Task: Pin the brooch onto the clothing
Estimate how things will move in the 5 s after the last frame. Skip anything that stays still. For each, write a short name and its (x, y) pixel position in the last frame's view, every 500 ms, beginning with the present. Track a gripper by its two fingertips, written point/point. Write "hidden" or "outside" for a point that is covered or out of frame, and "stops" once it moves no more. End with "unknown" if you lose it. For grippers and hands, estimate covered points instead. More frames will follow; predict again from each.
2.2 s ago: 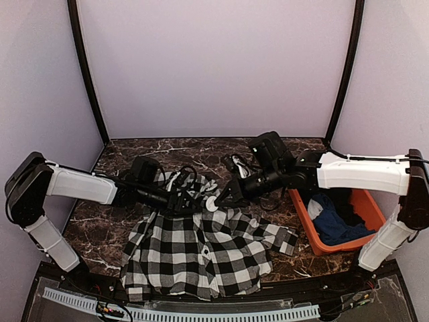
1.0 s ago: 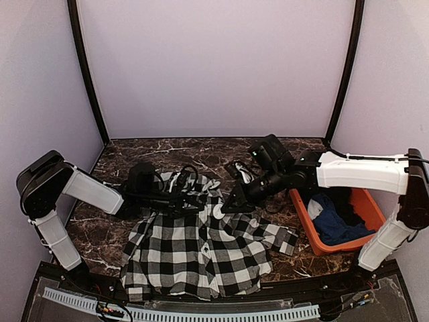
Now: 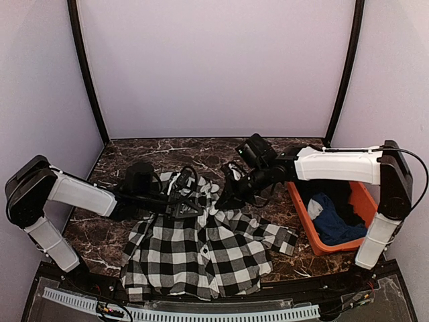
white round brooch: (214, 209) (217, 214) (213, 218) (211, 222) (212, 226) stops
robot's left gripper: (202, 213)/(202, 213) (202, 210)/(202, 210) (203, 211)/(203, 211) (203, 212)/(203, 212) (203, 213)/(203, 213) (204, 215)/(204, 215) (202, 215)/(208, 216) (192, 216)/(202, 222) (196, 225)/(205, 230) (201, 231)/(204, 232) (202, 230)/(202, 230)
robot's right gripper: (217, 207)/(217, 207) (220, 214)/(221, 214) (215, 218)/(216, 218) (212, 220)/(213, 220) (215, 220)/(215, 220) (213, 228)/(214, 228) stops

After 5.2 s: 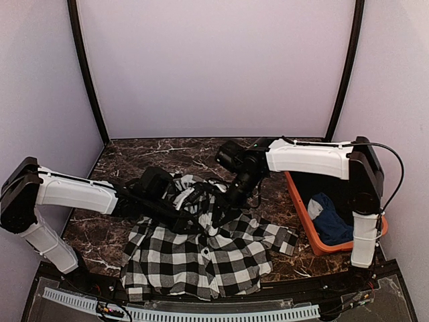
white round brooch: (212, 229) (212, 234) (212, 237) (212, 239) (211, 240) (209, 239) (207, 235) (207, 231) (206, 233) (205, 238) (203, 243)
robot's left gripper: (202, 230)/(202, 230) (201, 231)/(202, 232) (201, 231)/(202, 232) (198, 232)/(203, 235) (198, 232)/(203, 236) (189, 219)/(202, 228) (188, 222)/(202, 235) (188, 227)/(203, 241) (186, 225)/(196, 234) (185, 225)/(196, 235) (185, 225)/(199, 242)
robot's right gripper: (215, 227)/(215, 227) (215, 232)/(215, 232) (213, 235)/(213, 235) (212, 237)/(213, 237) (212, 238)/(212, 238) (211, 237)/(211, 237) (209, 230)/(209, 230) (209, 228)/(209, 228) (210, 228)/(210, 228) (207, 238)/(207, 238) (207, 238)/(207, 238)

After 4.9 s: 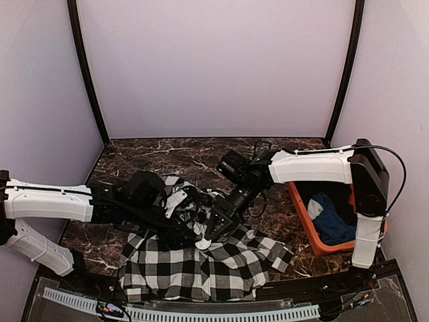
robot's left gripper: (185, 225)/(199, 242) (186, 227)/(195, 246) (180, 217)/(189, 234) (192, 219)/(197, 231) (194, 221)/(200, 232) (196, 225)/(201, 236) (199, 224)/(204, 236) (199, 227)/(205, 239) (199, 221)/(203, 236) stops

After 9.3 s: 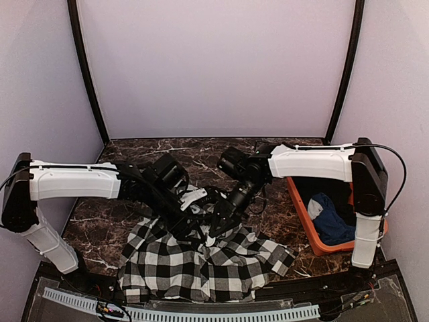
white round brooch: (210, 240) (208, 238) (206, 236) (208, 228) (209, 225) (209, 222) (208, 222) (206, 228) (207, 239) (202, 233) (202, 235)
robot's left gripper: (197, 227)/(203, 239) (192, 221)/(201, 238) (180, 198)/(194, 218) (190, 210)/(205, 233) (190, 214)/(208, 236) (194, 220)/(204, 232) (193, 220)/(197, 224) (191, 218)/(197, 227) (191, 222)/(200, 247) (196, 221)/(201, 246) (192, 210)/(192, 234)
robot's right gripper: (211, 237)/(212, 237) (209, 235)/(210, 235) (208, 232)/(208, 232) (209, 224)/(210, 224) (211, 221)/(211, 221) (211, 217)/(211, 217) (212, 218)/(212, 218) (208, 226)/(208, 226) (210, 234)/(210, 234) (204, 230)/(204, 230) (205, 230)/(205, 230)

